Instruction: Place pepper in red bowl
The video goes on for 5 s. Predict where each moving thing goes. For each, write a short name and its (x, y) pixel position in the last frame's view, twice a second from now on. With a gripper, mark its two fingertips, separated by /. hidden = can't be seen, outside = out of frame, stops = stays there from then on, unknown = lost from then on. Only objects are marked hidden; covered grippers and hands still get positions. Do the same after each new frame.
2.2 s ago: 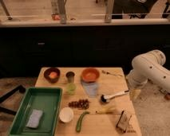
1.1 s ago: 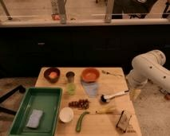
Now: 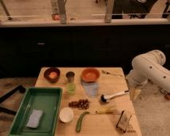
robot's right gripper: (132, 99)/(127, 79) (132, 99)/(127, 79) (132, 99)/(127, 79) (130, 99)/(122, 80) (128, 106)/(114, 88) (124, 113)/(107, 96) (118, 117)/(101, 102) (118, 118)/(100, 103) (109, 126)/(90, 113) (101, 128)/(82, 117) (97, 128)/(78, 118)

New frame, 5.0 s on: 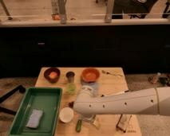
green pepper: (81, 121) (81, 121) (81, 121) (82, 121) (86, 121) (89, 117) (89, 111) (89, 108) (89, 105) (88, 100) (87, 93)
robot's right gripper: (97, 128)/(78, 118) (94, 128)/(75, 119) (90, 129)/(73, 121) (88, 128)/(75, 122) (84, 124)/(81, 123) (88, 119)/(87, 118) (88, 113)/(87, 113) (87, 109)/(86, 108) (87, 109)/(86, 108) (85, 101)/(84, 100) (85, 95)/(84, 94)

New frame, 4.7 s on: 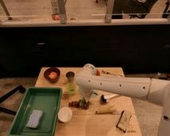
green pepper: (87, 97) (87, 89) (87, 87) (87, 84) (87, 81) (88, 78) (89, 74) (90, 73) stops
robot's right gripper: (84, 99)/(84, 98) (85, 92)/(84, 91) (84, 86)/(83, 85) (84, 84)/(83, 83) (84, 83)/(84, 83) (85, 79)/(84, 79) (87, 76)/(86, 75) (88, 74)/(88, 73) (90, 73)/(89, 72) (90, 73)/(89, 73) (92, 75)/(87, 71)

